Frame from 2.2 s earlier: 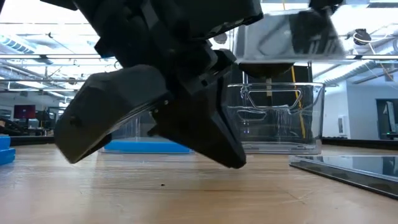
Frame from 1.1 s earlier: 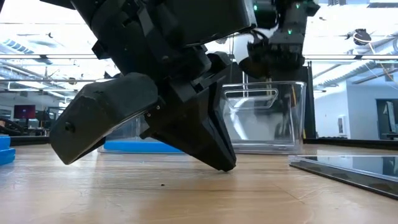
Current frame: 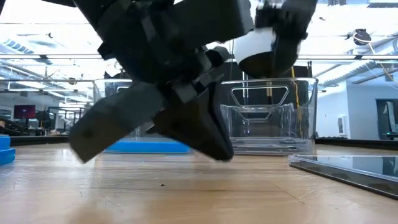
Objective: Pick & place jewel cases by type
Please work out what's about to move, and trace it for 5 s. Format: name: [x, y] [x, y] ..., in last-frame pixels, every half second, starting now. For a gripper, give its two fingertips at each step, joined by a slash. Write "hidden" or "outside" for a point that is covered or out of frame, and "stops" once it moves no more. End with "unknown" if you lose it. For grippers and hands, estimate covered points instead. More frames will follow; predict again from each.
blue disc case: [4, 142] [4, 142] [4, 142] [4, 142] [4, 142] [4, 142] [4, 142] [4, 142] [4, 142] [15, 154] [24, 158]
left gripper: [225, 161]/[231, 156] [138, 68]/[144, 63] [45, 46]/[50, 42] outside outside outside outside outside outside outside outside
right gripper: [276, 70]/[287, 65] [306, 24]/[298, 8] [294, 30]/[291, 23] [273, 37]/[290, 49] [271, 44]/[289, 52] [273, 45]/[288, 50] [284, 37]/[290, 42] [311, 29]/[317, 16] stops

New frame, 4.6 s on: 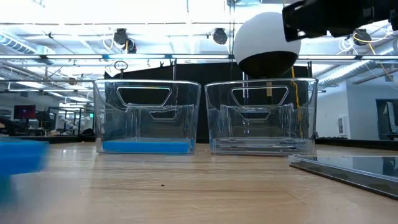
blue disc case: [17, 157] [26, 158] [41, 159] [46, 160] [46, 160] [46, 160] [44, 160] stops
right gripper: [309, 34]/[315, 19] [310, 30]/[316, 16] outside outside outside [95, 46]/[121, 137] [112, 79]/[127, 157] [134, 108]/[155, 170] [126, 110]/[156, 168] [92, 101]/[130, 167] [49, 100]/[101, 173]

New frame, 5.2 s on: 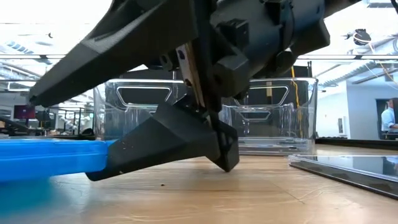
blue disc case: [42, 159] [39, 161] [39, 161] [46, 148] [53, 136] [40, 87] [44, 2] hidden [158, 59] [150, 95] [150, 110]
right gripper: [32, 99]/[90, 175] [21, 98]/[86, 180] [37, 113]/[92, 179] [36, 113]/[83, 172] [35, 113]/[75, 166] [14, 67]/[44, 98] outside outside [172, 49]/[178, 54] [162, 75]/[169, 81] [165, 88]/[171, 93]

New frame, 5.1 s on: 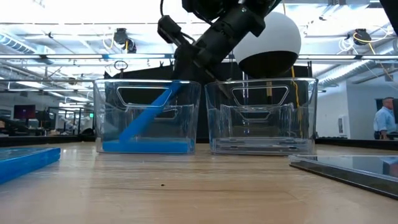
blue disc case: [150, 111] [142, 113] [147, 138] [147, 138] [147, 138] [147, 138] [147, 138] [147, 138] [147, 138] hidden [147, 138]
left gripper: outside outside outside outside outside [77, 39]/[91, 34] [152, 46]/[167, 39] [272, 48]/[279, 35] [374, 114]/[363, 99] [386, 180]/[373, 168] [382, 187]/[367, 171]
right gripper: [167, 89]/[172, 95] [155, 77]/[176, 91] [165, 37]/[180, 63] outside outside outside outside outside outside outside outside

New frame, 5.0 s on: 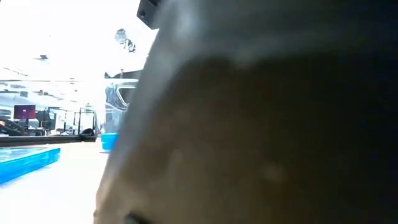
jewel case with black spine: hidden hidden hidden [359, 177] hidden hidden hidden hidden [353, 180] [352, 180] [345, 182]
left gripper: [382, 187]/[367, 171] [386, 193]/[367, 174] [390, 196]/[371, 174] [395, 196]/[373, 176] [392, 196]/[372, 177] [380, 194]/[363, 176] [346, 182]/[335, 169] [295, 162]/[293, 155] [259, 154]/[265, 150] [265, 175]/[273, 169] [263, 192]/[273, 177]

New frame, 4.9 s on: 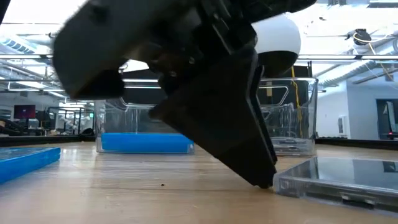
jewel case with black spine: [345, 182] [342, 183] [339, 183] [336, 182] [336, 182] [339, 177] [345, 167] [349, 160] [349, 162] [346, 150] [341, 128]
left gripper: [264, 187]/[274, 177] [259, 210]/[273, 177] [244, 167]/[257, 143] [234, 138]/[246, 119] [241, 165]/[256, 137] [251, 177]/[266, 145] [263, 178]/[275, 146] [274, 180]/[283, 147] [277, 184]/[288, 148] [258, 154]/[269, 126] [233, 103]/[245, 86]

